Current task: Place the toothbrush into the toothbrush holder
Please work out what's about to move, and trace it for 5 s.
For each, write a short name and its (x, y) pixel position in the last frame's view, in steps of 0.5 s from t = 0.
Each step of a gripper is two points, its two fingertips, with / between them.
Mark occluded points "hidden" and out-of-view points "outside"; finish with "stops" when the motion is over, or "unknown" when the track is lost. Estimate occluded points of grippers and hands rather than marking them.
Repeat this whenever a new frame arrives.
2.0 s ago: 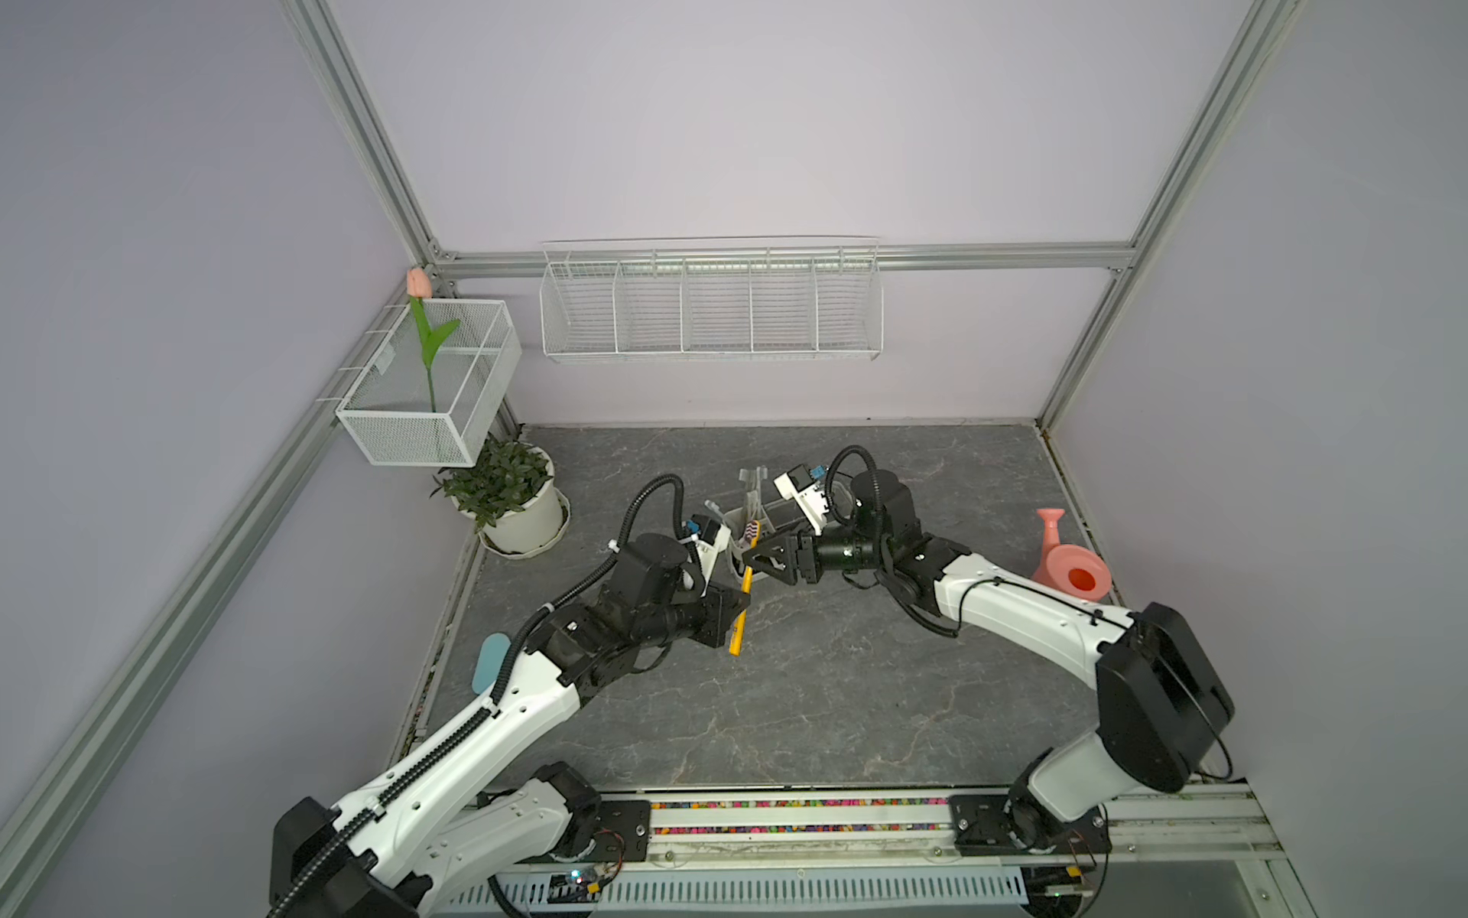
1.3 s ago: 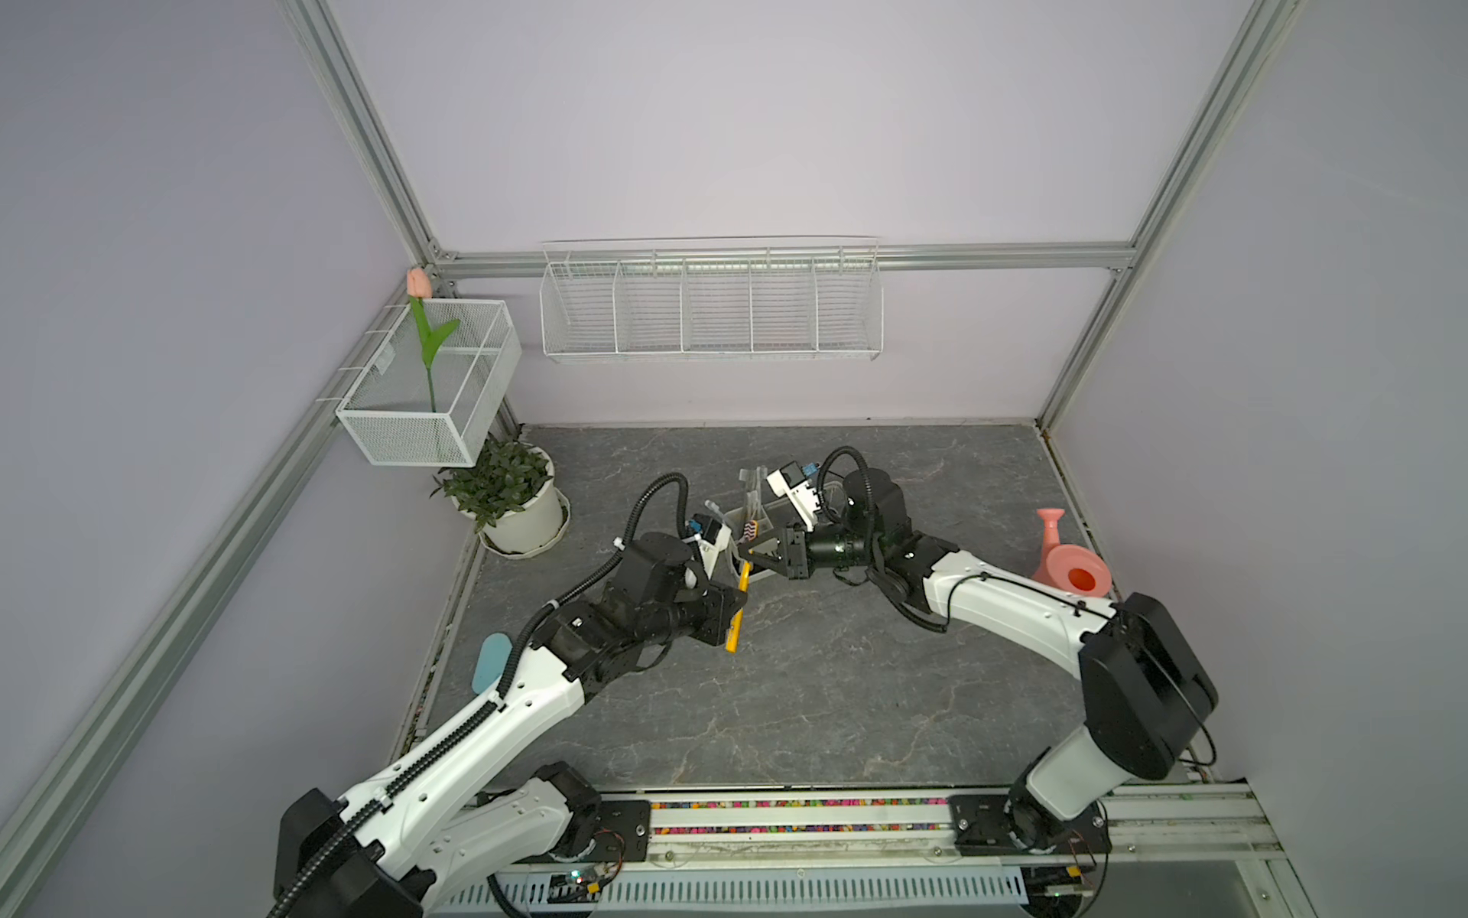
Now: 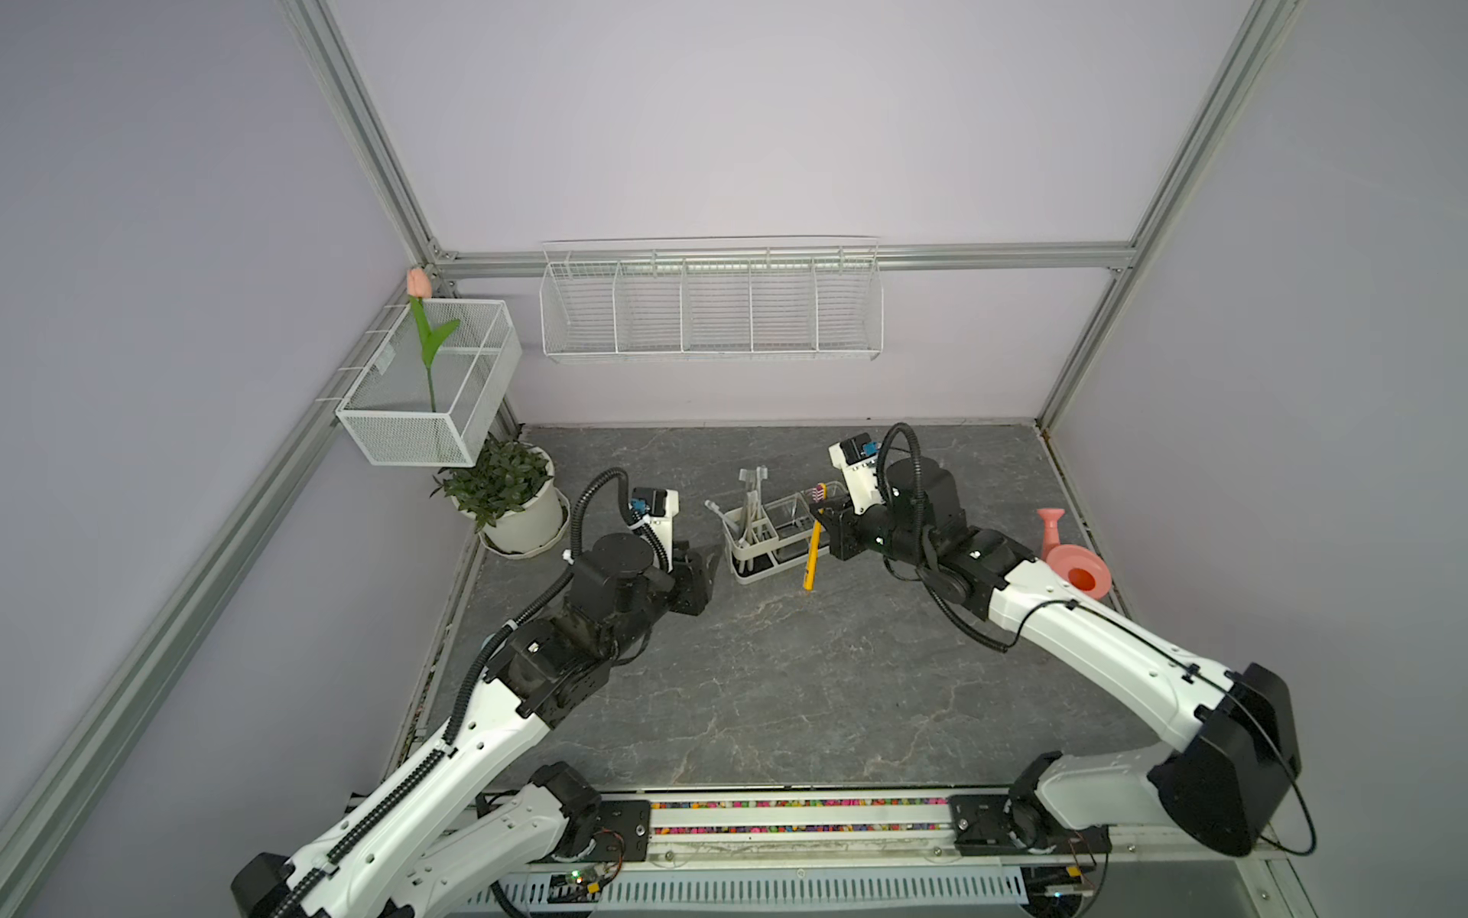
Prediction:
yellow toothbrush: (814, 539) (814, 512) (798, 500) (790, 494) (776, 490) (764, 493) (759, 499) (757, 505) (758, 511) stops
robot's left gripper: (688, 544)/(719, 548) (677, 554)/(710, 558) (672, 556)/(706, 560) (667, 559)/(701, 562) (662, 562)/(696, 565) (655, 565)/(689, 568) stops
robot's right gripper: (811, 507)/(815, 505) (813, 483)/(817, 482) (797, 473)/(800, 472) (787, 468)/(791, 466) (777, 463)/(780, 461) (762, 468)/(766, 466) (753, 476)/(756, 475) (751, 482)/(754, 480) (754, 486)/(757, 485) (755, 490)/(758, 488) (757, 500)/(760, 498)

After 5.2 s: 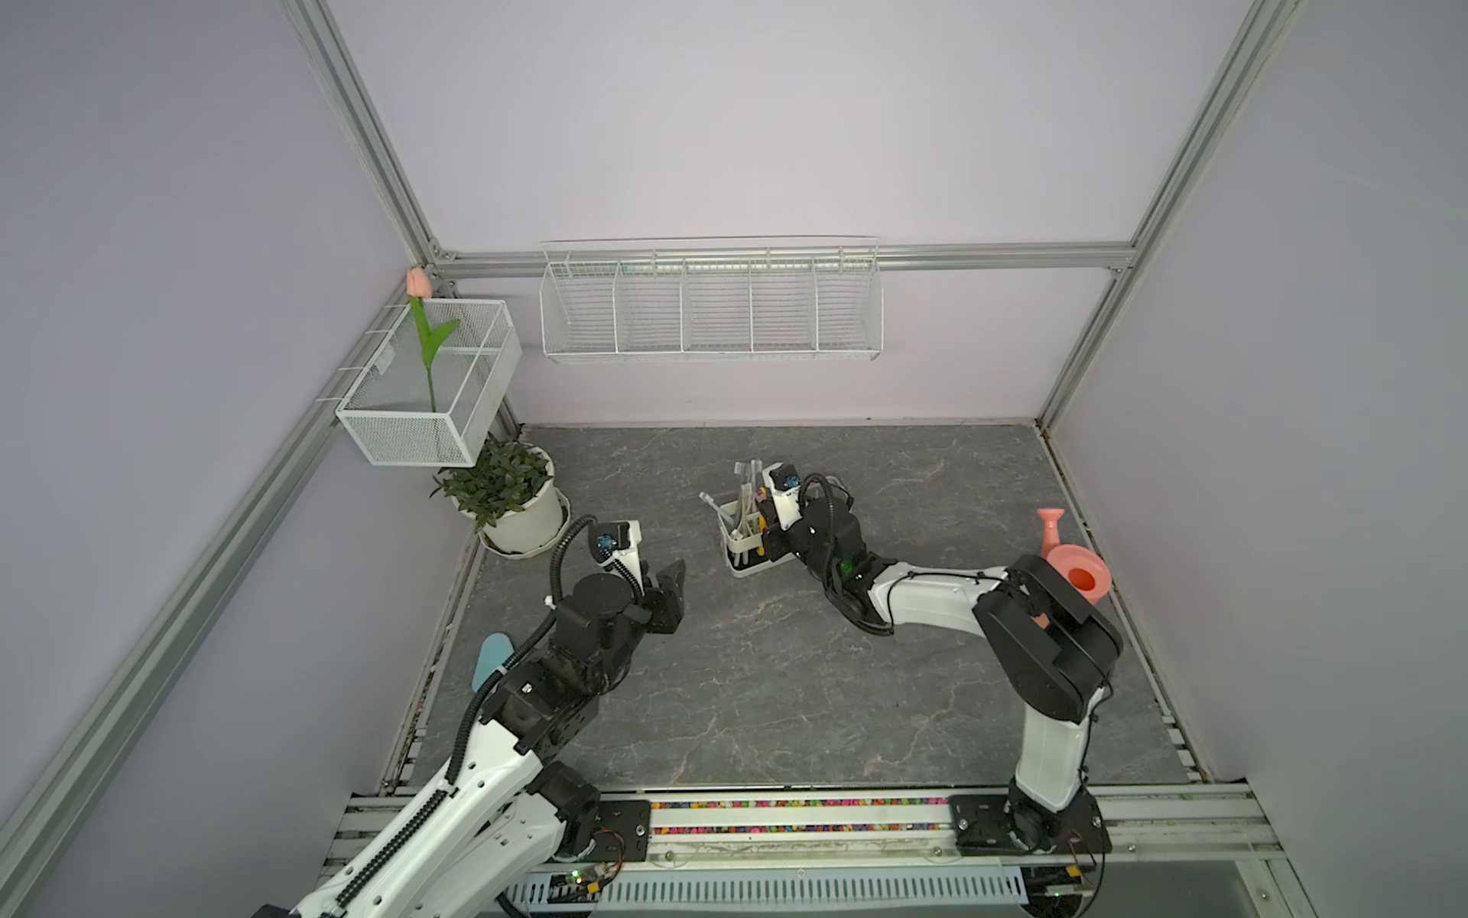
yellow toothbrush: (762, 521) (759, 521) (759, 521) (759, 521) (759, 521) (759, 521) (789, 554) (819, 586) (837, 606) stops
robot's left gripper: (647, 564)/(682, 564) (647, 564)/(682, 564) (646, 564)/(681, 564) (646, 564)/(681, 564) (648, 562)/(683, 562) (646, 560)/(682, 561) (646, 563)/(681, 563) (637, 549)/(675, 547) (720, 548)/(759, 562) (814, 574)/(843, 598) (799, 584)/(824, 606)
robot's right gripper: (757, 501)/(760, 499) (754, 503)/(760, 500) (745, 510)/(769, 497) (748, 507)/(779, 491) (755, 492)/(796, 472) (758, 494)/(801, 474) (785, 470)/(834, 452) (835, 470)/(887, 456) (879, 500)/(932, 495) (951, 522)/(1005, 532) (964, 538)/(1017, 550)

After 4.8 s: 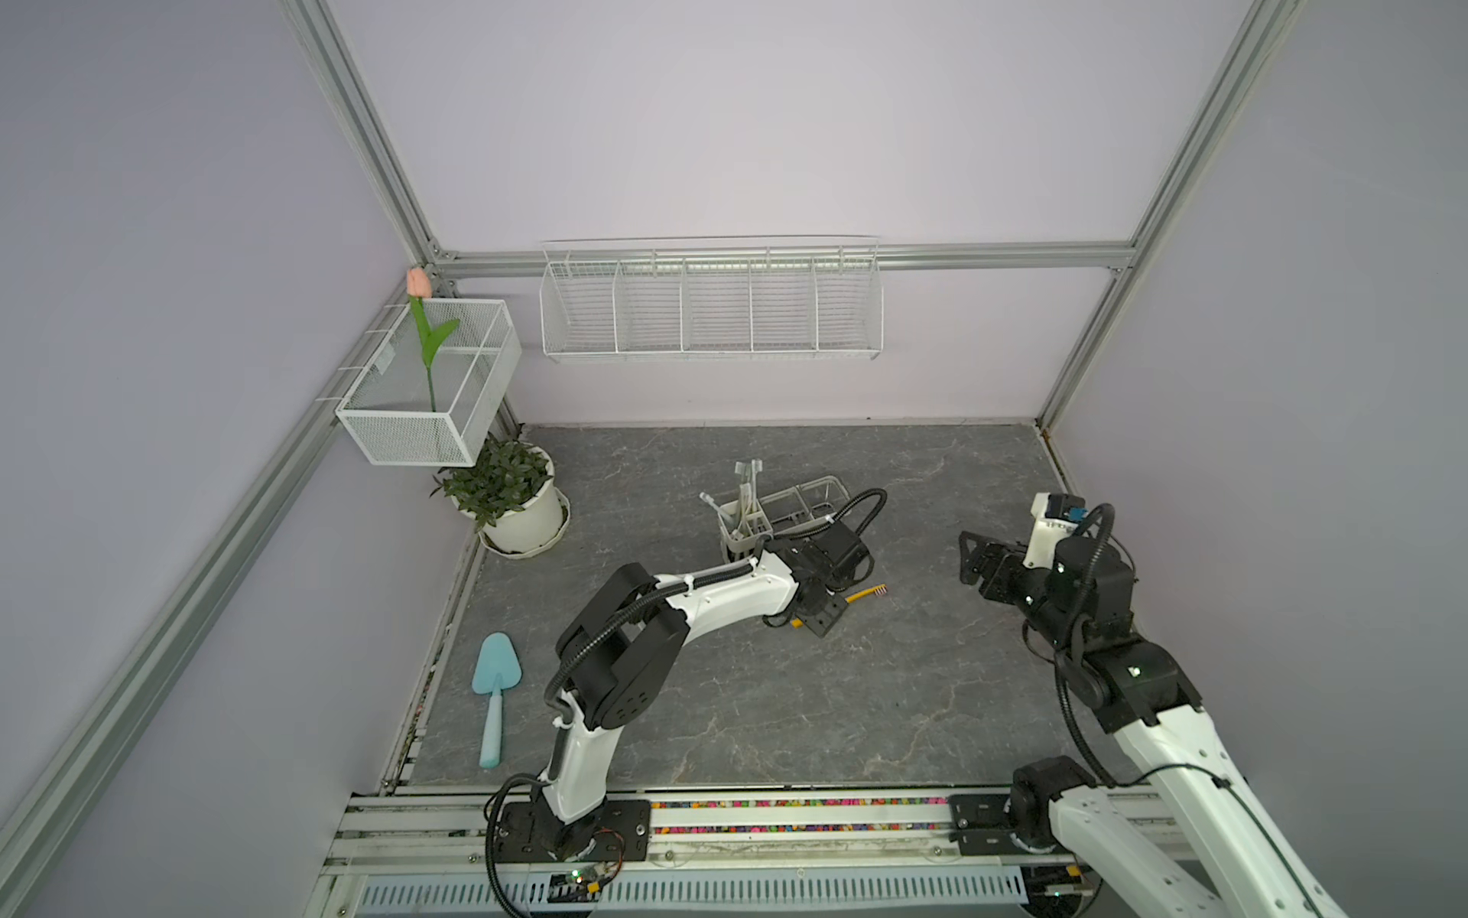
yellow toothbrush: (837, 606) (837, 606) (838, 607) (842, 602) (846, 588) (888, 572) (908, 560) (906, 558) (880, 535) (813, 504) (766, 489)
robot's left gripper: (803, 594)/(829, 618) (801, 590)/(825, 611) (812, 614)/(829, 629) (822, 624)/(826, 627) (830, 607)/(834, 610) (874, 594)/(878, 597) (888, 587)/(892, 590) (889, 585)/(893, 588) (850, 543)/(870, 557) (715, 508)/(747, 519) (674, 537)/(707, 545)
robot's right gripper: (963, 535)/(1015, 548) (961, 545)/(1014, 558) (964, 548)/(1018, 561) (970, 557)/(1024, 572) (939, 563)/(983, 570) (900, 543)/(921, 537) (911, 533)/(923, 530) (915, 529)/(916, 529) (903, 507)/(905, 506) (808, 496)/(811, 494) (761, 472)/(764, 470)

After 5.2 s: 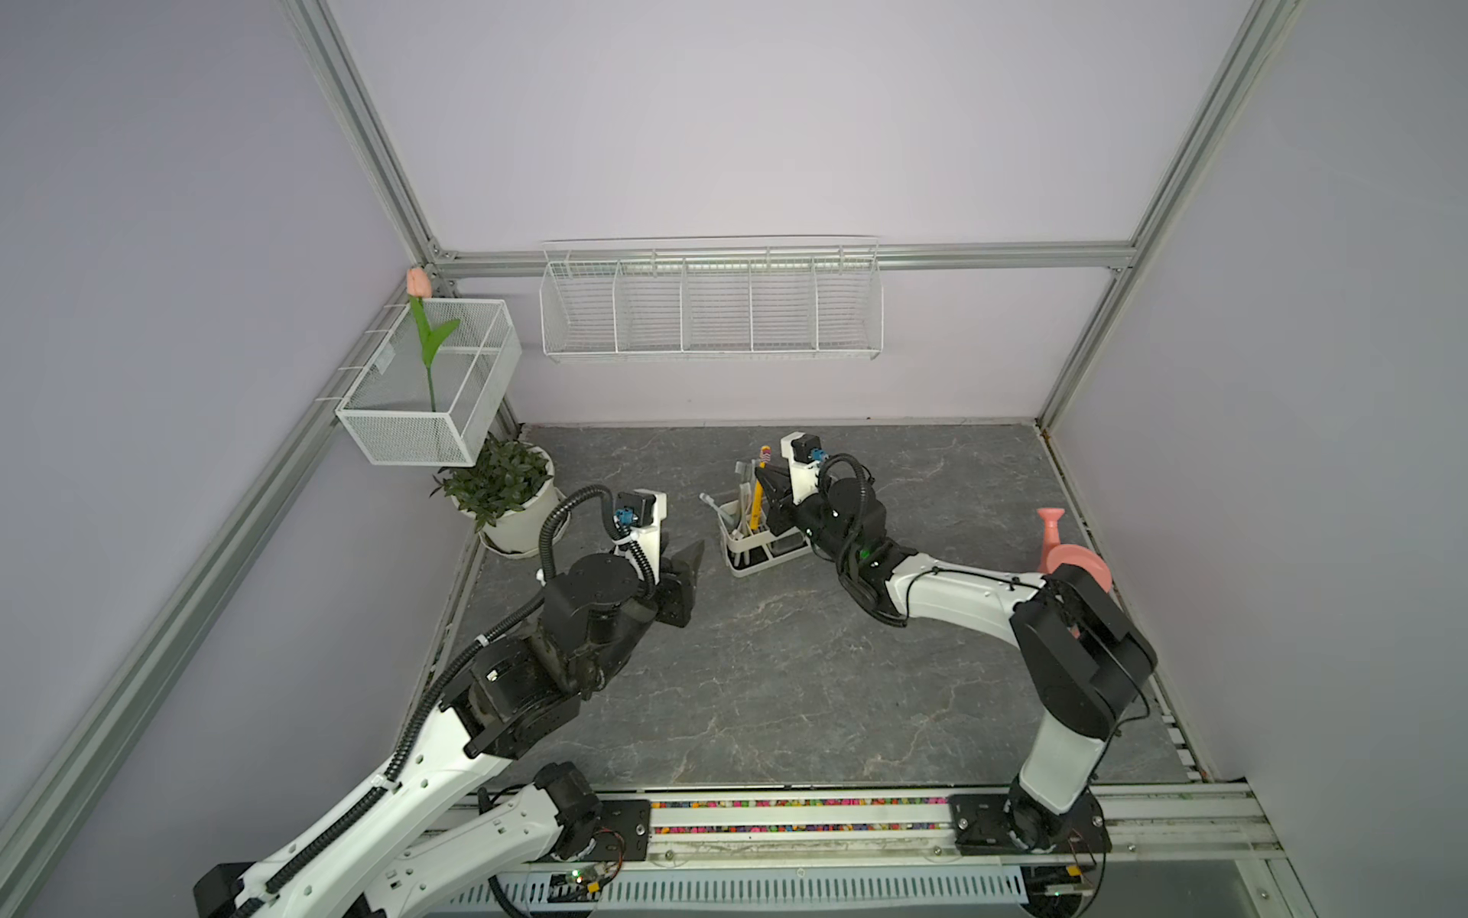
yellow toothbrush: (759, 489) (759, 491) (758, 499) (757, 508) stops
robot's left gripper: (668, 537)/(702, 545) (668, 538)/(701, 545) (664, 539)/(696, 546) (673, 539)/(705, 548) (678, 540)/(709, 549) (680, 541)/(711, 549) (680, 541)/(711, 550) (680, 543)/(712, 551) (639, 532)/(679, 534) (571, 569)/(611, 556) (553, 568)/(592, 556)
robot's right gripper: (756, 470)/(760, 468) (759, 466)/(762, 464) (758, 472)/(762, 471) (752, 490)/(755, 488) (754, 496)/(758, 494) (753, 498)/(760, 494) (748, 508)/(771, 497) (756, 503)/(788, 488) (830, 476)/(882, 464) (971, 541)/(1033, 546) (976, 548)/(1030, 554)

